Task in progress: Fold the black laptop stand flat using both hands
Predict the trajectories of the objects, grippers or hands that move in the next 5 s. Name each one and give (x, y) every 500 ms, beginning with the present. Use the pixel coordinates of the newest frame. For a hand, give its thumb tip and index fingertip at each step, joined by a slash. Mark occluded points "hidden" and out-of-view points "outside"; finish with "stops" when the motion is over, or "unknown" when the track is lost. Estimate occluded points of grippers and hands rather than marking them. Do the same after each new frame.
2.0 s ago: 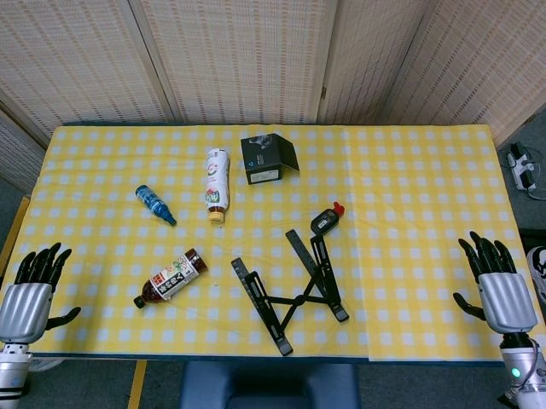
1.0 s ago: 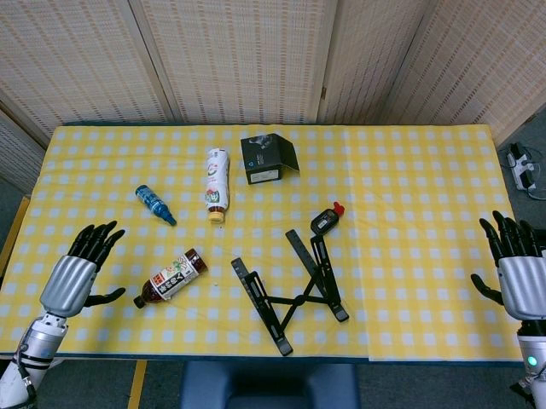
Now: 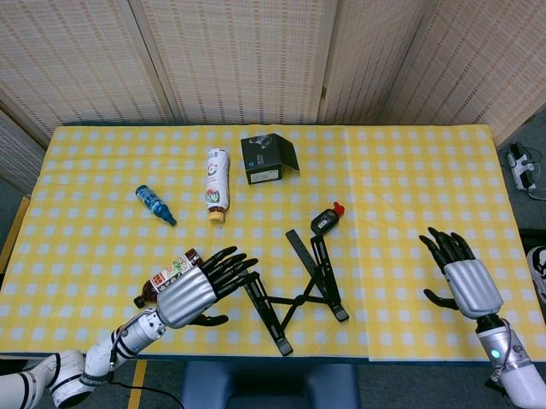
black laptop stand: (293, 292) (289, 294) (268, 302) (249, 310) (249, 310) (245, 301) (243, 292) stops
left robot hand: (227, 319)/(258, 273) (216, 318)/(246, 275) (212, 317)/(242, 272) (208, 319)/(238, 273) (210, 320)/(240, 277) (205, 303)/(232, 260) (201, 285)/(222, 238) (195, 284)/(209, 232) (196, 288)/(207, 240) (201, 298)/(213, 258) (197, 314)/(210, 274)
right robot hand: (425, 291)/(421, 237) (359, 321)/(341, 269) (327, 346)/(308, 293) (316, 351)/(292, 297) (346, 331)/(328, 274) (359, 321)/(345, 261) (366, 319)/(353, 258) (371, 315)/(358, 252) (370, 314)/(356, 251) (363, 318)/(348, 256) (346, 327)/(328, 267)

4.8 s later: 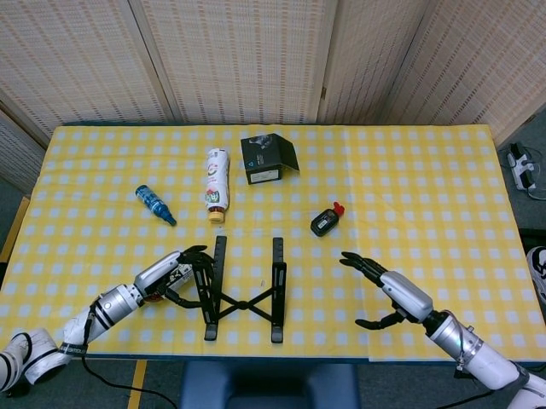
black laptop stand: (242, 292) (240, 296) (240, 296) (239, 299) (239, 301) (239, 302) (240, 304) stops
left robot hand: (201, 304)/(213, 264) (190, 328)/(206, 288) (191, 337)/(209, 296) (190, 335)/(204, 302) (188, 330)/(199, 302) (186, 327)/(199, 298) (186, 326)/(202, 295) (185, 327)/(202, 293) (183, 331)/(201, 294) (197, 335)/(212, 302) (201, 328)/(215, 298)
right robot hand: (356, 321)/(340, 261) (332, 335)/(310, 276) (304, 343)/(281, 286) (290, 355)/(261, 298) (286, 359)/(257, 306) (286, 358)/(259, 310) (288, 360)/(260, 314) (296, 364)/(263, 310) (300, 369)/(262, 306) (299, 375)/(259, 311) (297, 380)/(258, 317)

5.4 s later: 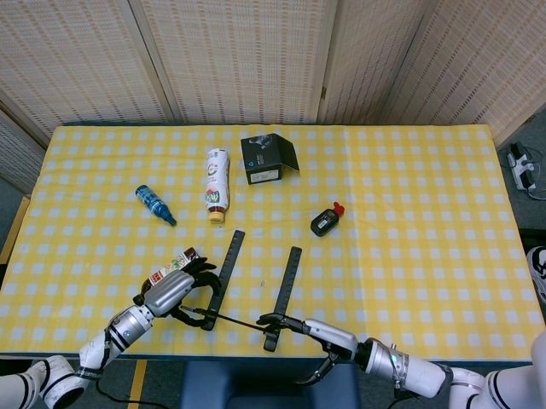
left robot hand: (205, 322)/(218, 295) (206, 320)/(212, 300) (206, 319)/(209, 305) (207, 320)/(207, 309) (207, 321)/(209, 311) (201, 317)/(209, 296) (185, 301)/(199, 256) (177, 289)/(187, 245) (174, 288)/(185, 244) (171, 288)/(182, 243) (167, 291)/(185, 241)
right robot hand: (295, 383)/(257, 322) (298, 379)/(260, 319) (299, 377)/(262, 317) (301, 376)/(263, 315) (301, 372)/(267, 311) (295, 363)/(268, 300) (280, 353)/(263, 289) (293, 316)/(295, 255) (290, 327)/(287, 265) (283, 334)/(276, 271) (300, 304)/(306, 241)

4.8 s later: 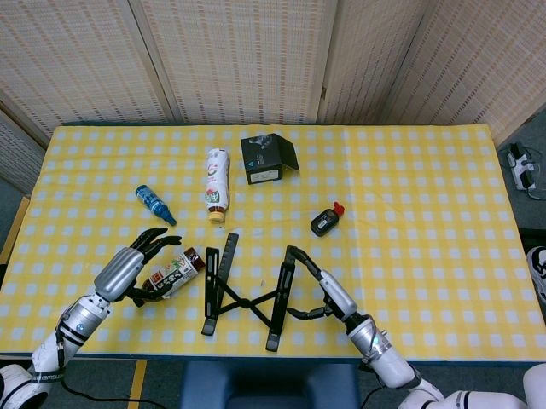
black laptop stand: (248, 294) (251, 292) (251, 292) (251, 292) (251, 292) (251, 292) (253, 292) (257, 291) stops
left robot hand: (167, 289)/(180, 243) (175, 292)/(199, 241) (213, 285)/(242, 250) (220, 281)/(247, 253) (217, 280)/(241, 255) (218, 280)/(244, 256) (221, 279)/(248, 255) (226, 276)/(255, 250) (230, 277)/(259, 248) (234, 283)/(264, 248) (234, 287)/(265, 251)
right robot hand: (287, 309)/(289, 249) (314, 302)/(319, 240) (319, 316)/(304, 268) (317, 314)/(296, 286) (312, 315)/(292, 294) (304, 311)/(286, 293) (293, 306)/(278, 292) (286, 308)/(269, 294) (285, 308)/(268, 294) (279, 309)/(261, 296) (275, 310)/(254, 294)

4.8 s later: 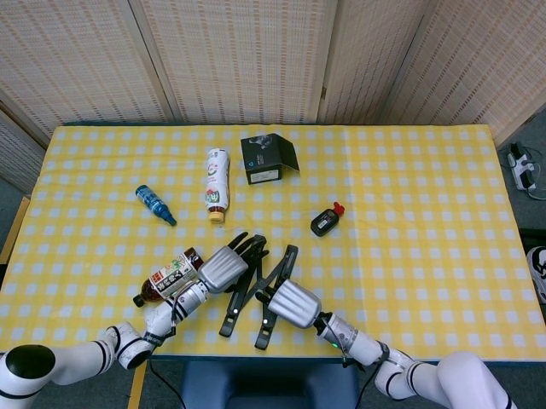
left robot hand: (235, 288)/(269, 252) (232, 286)/(258, 250) (218, 279)/(241, 233) (209, 274)/(229, 227) (205, 274)/(224, 226) (203, 274)/(221, 226) (202, 273)/(219, 225) (201, 273)/(218, 225) (194, 266)/(209, 216) (147, 267)/(148, 214) (98, 275)/(85, 221)
right robot hand: (276, 309)/(256, 295) (273, 310)/(250, 294) (269, 314)/(241, 303) (262, 308)/(233, 297) (264, 308)/(233, 298) (267, 306)/(231, 298) (266, 304)/(228, 295) (267, 302)/(236, 291) (262, 295)/(231, 275) (340, 287)/(321, 249) (427, 285)/(424, 230)

